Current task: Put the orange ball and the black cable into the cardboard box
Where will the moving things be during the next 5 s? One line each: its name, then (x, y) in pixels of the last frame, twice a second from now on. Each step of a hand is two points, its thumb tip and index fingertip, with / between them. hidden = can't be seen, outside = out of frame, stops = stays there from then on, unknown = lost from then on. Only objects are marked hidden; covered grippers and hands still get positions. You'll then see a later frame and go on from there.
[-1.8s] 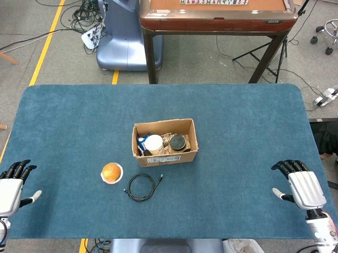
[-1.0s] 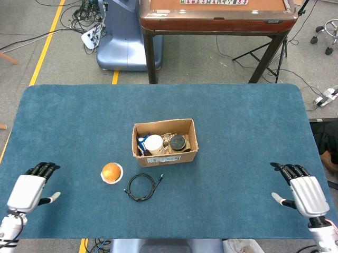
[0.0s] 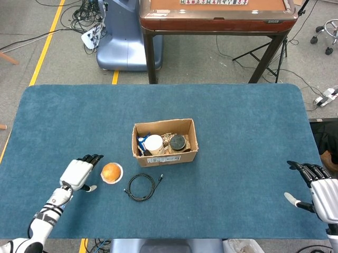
orange ball in white-rimmed cup: (111, 173) (111, 173) (111, 173) (111, 174) (111, 176) (109, 177) (106, 175) (99, 166) (115, 157) (138, 151) (155, 145)
left robot hand: (96, 187)/(103, 156) (106, 188)/(114, 159) (108, 185)/(114, 162) (108, 186)/(113, 163) (109, 187)/(112, 164) (108, 188)/(111, 165) (104, 186)/(107, 162) (98, 179)/(99, 153) (113, 170)/(116, 143) (134, 164)/(140, 137) (147, 158)/(156, 128)

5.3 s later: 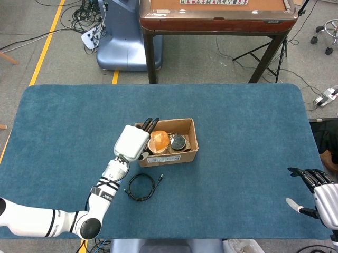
orange ball in white-rimmed cup: (159, 141) (153, 134) stops
left robot hand: (147, 153)/(158, 119) (134, 163)/(145, 130) (116, 182)/(126, 154) (101, 200)/(111, 177) (108, 209)/(121, 186) (114, 210)/(128, 191) (124, 204)/(133, 190) (128, 204)/(137, 191) (131, 203)/(140, 190) (131, 202)/(139, 191) (130, 200)/(136, 190)
right robot hand: (287, 199)/(288, 169) (288, 198)/(290, 167) (294, 197)/(298, 166) (298, 196)/(304, 164) (307, 195)/(317, 163) (312, 194)/(323, 163) (316, 194)/(330, 163) (327, 195)/(337, 164) (334, 195)/(337, 164) outside outside

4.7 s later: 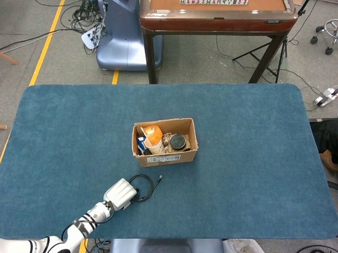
coiled black cable: (141, 188) (136, 186) (130, 186) (124, 178) (129, 168) (151, 160) (158, 151) (160, 150) stops
left robot hand: (131, 201)/(138, 191) (129, 199)/(135, 189) (124, 198)/(129, 188) (117, 190)/(121, 179) (123, 181)/(125, 170) (144, 171)/(147, 161) (152, 162)/(156, 151) (154, 158)/(160, 145) (148, 159)/(159, 139) (120, 164)/(129, 140) (84, 175)/(89, 152)
right robot hand: outside outside (332, 196)/(337, 166) (332, 195)/(337, 166) (329, 195)/(337, 165) (328, 195)/(337, 165) (328, 195)/(337, 165) (327, 196)/(337, 165) (327, 196)/(337, 165) (324, 194)/(337, 163) (317, 192)/(329, 160)

